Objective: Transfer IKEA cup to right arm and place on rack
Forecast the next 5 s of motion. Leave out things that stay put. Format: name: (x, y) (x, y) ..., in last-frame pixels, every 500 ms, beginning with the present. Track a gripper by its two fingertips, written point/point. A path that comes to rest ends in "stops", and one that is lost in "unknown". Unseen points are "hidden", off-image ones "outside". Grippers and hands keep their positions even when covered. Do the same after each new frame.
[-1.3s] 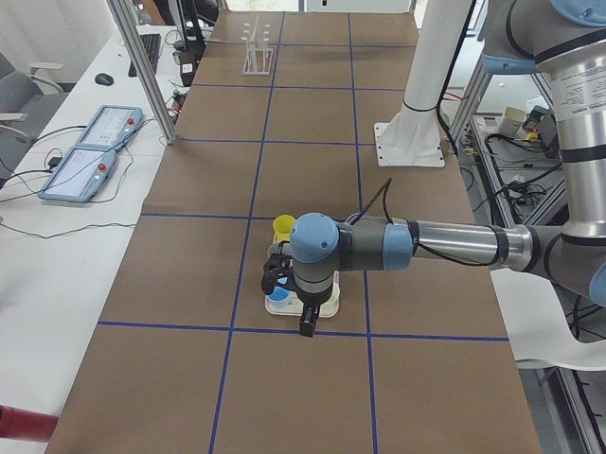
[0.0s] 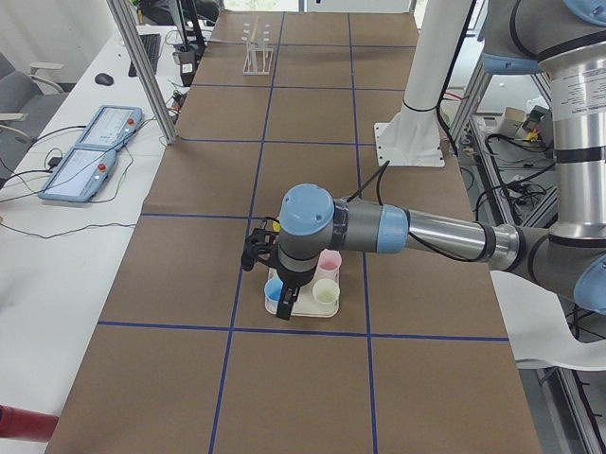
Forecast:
light blue cup: (277, 294) hidden hidden hidden hidden hidden (277, 294) (266, 279) (252, 261) (241, 233) (237, 185)
robot's left gripper: (277, 308)/(289, 275) (268, 308)/(282, 275) (267, 323)/(277, 290) (270, 321)/(276, 290) (274, 318)/(280, 290) (278, 311)/(281, 295) (279, 303)/(280, 301) (276, 296)/(276, 295) (258, 277)/(258, 276) (242, 240)/(242, 240) (234, 198)/(234, 197)
robot's right gripper: (316, 3)/outside (312, 9)/(308, 3) (308, 29)/(305, 22) (309, 38)/(307, 31) (309, 38)/(307, 31) (310, 39)/(307, 32) (310, 39)/(307, 32) (307, 39)/(303, 32) (292, 42)/(287, 35) (281, 51)/(273, 44) (270, 57)/(259, 46)

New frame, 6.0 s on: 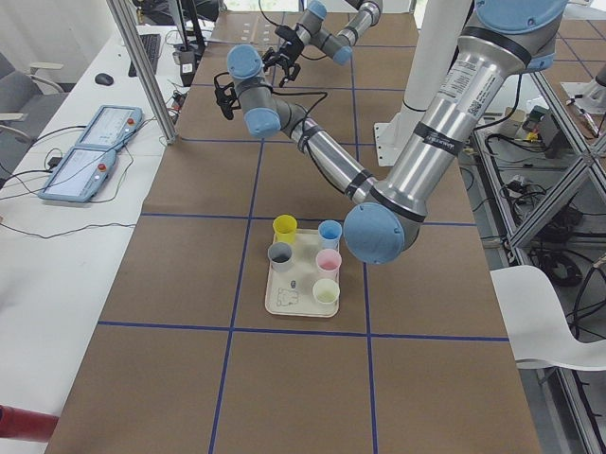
robot's left gripper: (260, 116)/(260, 115) (274, 96)/(274, 95) (279, 88)/(279, 88) (279, 87)/(279, 87) (280, 89)/(279, 89) (280, 87)/(280, 87) (280, 87)/(280, 86) (280, 87)/(280, 86) (282, 91)/(278, 78) (273, 101)/(265, 77) (249, 146)/(246, 121)
robot's right gripper: (278, 86)/(261, 75) (280, 90)/(261, 79) (284, 92)/(265, 82) (287, 94)/(268, 83) (287, 93)/(267, 81) (285, 94)/(268, 83) (286, 95)/(269, 84) (282, 94)/(269, 84) (281, 94)/(268, 84) (280, 96)/(267, 87) (278, 80)/(267, 69)

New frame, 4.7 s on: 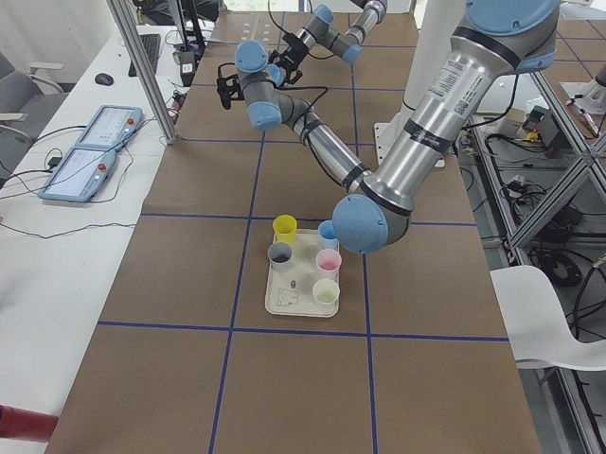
light blue cup: (275, 74) (272, 57) (271, 40) (271, 22) (270, 13) (266, 16) (263, 20) (263, 26) (264, 32) (266, 36) (268, 39)
robot's left gripper: (261, 118)/(255, 94) (240, 175)/(239, 149) (236, 214)/(240, 186) (242, 220)/(246, 192) stops
robot's right gripper: (278, 90)/(266, 80) (278, 67)/(267, 56) (274, 41)/(263, 30) (273, 15)/(262, 10) (269, 4)/(259, 4) (264, 6)/(255, 7) (262, 12)/(253, 15) (263, 17)/(254, 20) (264, 20)/(255, 24) (265, 21)/(254, 25) (261, 22)/(250, 22)

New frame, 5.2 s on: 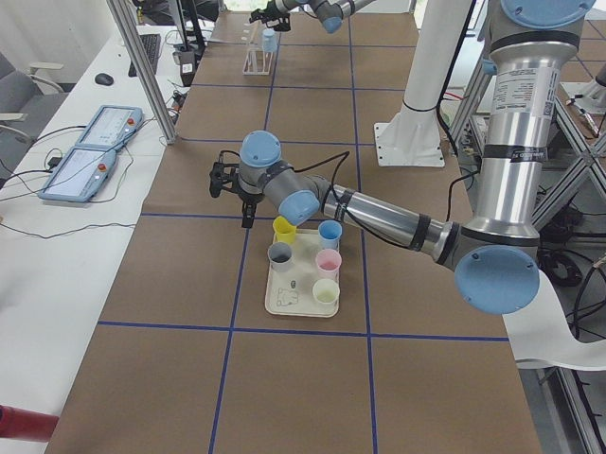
grey cup: (280, 256) (280, 256) (280, 256) (280, 256) (280, 256) (280, 256) (280, 256) (280, 256) (273, 241) (259, 208) (252, 192)
robot's left gripper: (246, 223)/(250, 195) (253, 234)/(259, 206) (263, 269)/(270, 241) (275, 271)/(281, 245) (275, 273)/(279, 249) (273, 272)/(276, 252) (275, 269)/(277, 258) (280, 262)/(281, 261) (265, 261)/(265, 260) (253, 229)/(254, 228) (251, 169)/(251, 169)
robot's right gripper: (262, 24)/(251, 21) (271, 36)/(256, 24) (280, 44)/(266, 31) (284, 49)/(271, 37) (283, 50)/(271, 38) (284, 50)/(271, 39) (284, 51)/(271, 39) (284, 51)/(271, 40) (285, 53)/(272, 42) (287, 59)/(273, 49) (282, 71)/(265, 61)

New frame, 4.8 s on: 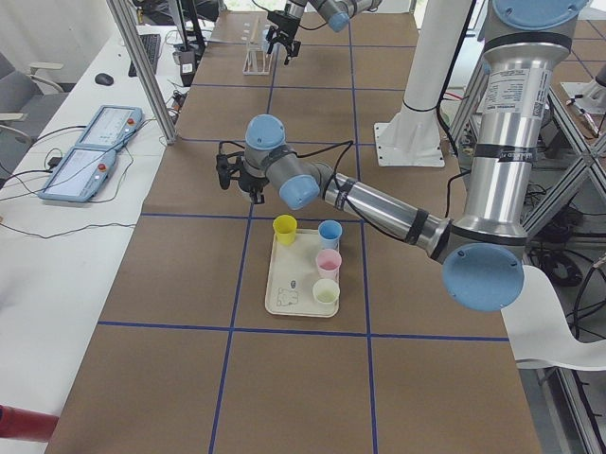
robot's left gripper: (253, 199)/(253, 198) (252, 147)/(252, 146) (267, 116)/(266, 115) (281, 97)/(281, 96) (281, 92)/(280, 91) (282, 93)/(282, 93) (285, 94)/(285, 93) stops
robot's right gripper: (285, 64)/(270, 54) (280, 75)/(264, 65) (281, 82)/(263, 73) (282, 93)/(263, 82) (291, 97)/(271, 86) (296, 97)/(276, 86) (296, 96)/(275, 85) (294, 96)/(274, 85) (293, 96)/(274, 85) stops

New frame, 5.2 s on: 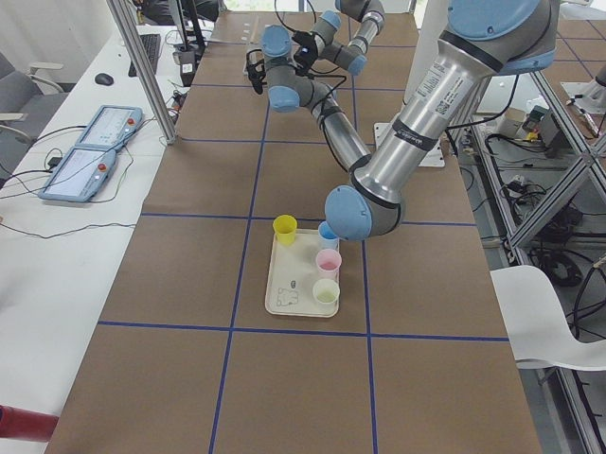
grey cup: hidden hidden hidden (254, 63) (251, 48) (247, 31) (244, 14) (235, 6) stops
robot's left gripper: (287, 89)/(286, 88) (289, 96)/(283, 76) (280, 107)/(272, 83) (265, 156)/(263, 131) (264, 185)/(266, 160) (264, 200)/(269, 175) stops
robot's right gripper: (288, 95)/(273, 85) (287, 95)/(273, 86) (278, 94)/(265, 84) (263, 79)/(251, 69) (254, 56)/(242, 45) (248, 28)/(236, 22) (244, 8)/(233, 7) (240, 4)/(230, 7) (238, 11)/(228, 13) stops

